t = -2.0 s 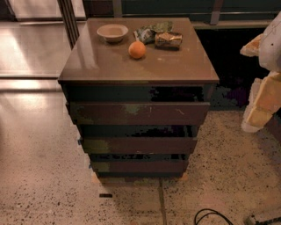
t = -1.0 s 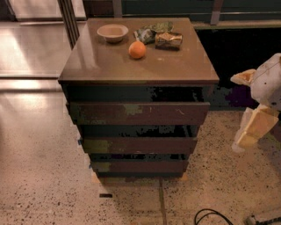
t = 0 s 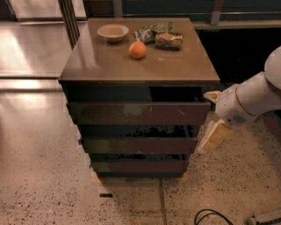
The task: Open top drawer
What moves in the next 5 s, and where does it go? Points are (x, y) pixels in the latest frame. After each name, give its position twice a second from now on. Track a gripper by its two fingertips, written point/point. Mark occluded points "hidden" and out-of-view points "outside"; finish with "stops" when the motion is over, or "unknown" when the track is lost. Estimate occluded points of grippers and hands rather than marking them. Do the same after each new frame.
dark gray drawer: (138, 112) (138, 112) (138, 112) (138, 112) (138, 112) (138, 112) (138, 112) (138, 116) (138, 117) (138, 122) (138, 123)
robot gripper: (204, 95)/(200, 152) (194, 99)/(190, 151) (183, 100)/(179, 146) (178, 99)/(173, 143) (177, 96)/(172, 139) (172, 94)/(168, 134) (168, 96)/(164, 130) (169, 100)/(167, 132) (169, 101)/(167, 135) (171, 110)/(171, 149) (169, 111)/(170, 152)

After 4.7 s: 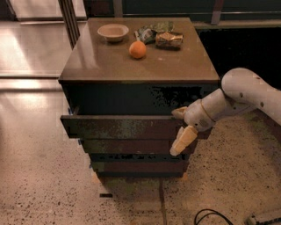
dark gray drawer: (138, 123) (138, 123) (138, 124) (138, 125) (138, 126) (138, 127) (138, 129) (138, 130) (138, 132) (138, 134) (138, 135)
robot gripper: (172, 112)/(173, 154) (167, 111)/(169, 151) (162, 112)/(164, 151) (158, 114)/(162, 152) (159, 116)/(164, 152) (159, 117)/(164, 153) (159, 122)/(166, 156) (159, 122)/(166, 158) (159, 126)/(168, 161) (160, 130)/(169, 165) (160, 133)/(171, 167)

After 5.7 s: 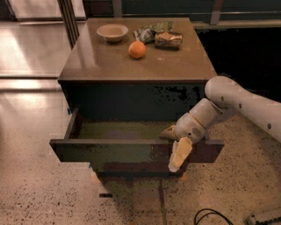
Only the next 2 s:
dark gray drawer: (137, 136) (138, 139) (138, 139) (138, 140) (138, 143)
robot gripper: (159, 136)/(173, 170) (162, 140)/(175, 177) (162, 140)/(175, 177) (162, 142)/(175, 178) (164, 148)/(178, 182)

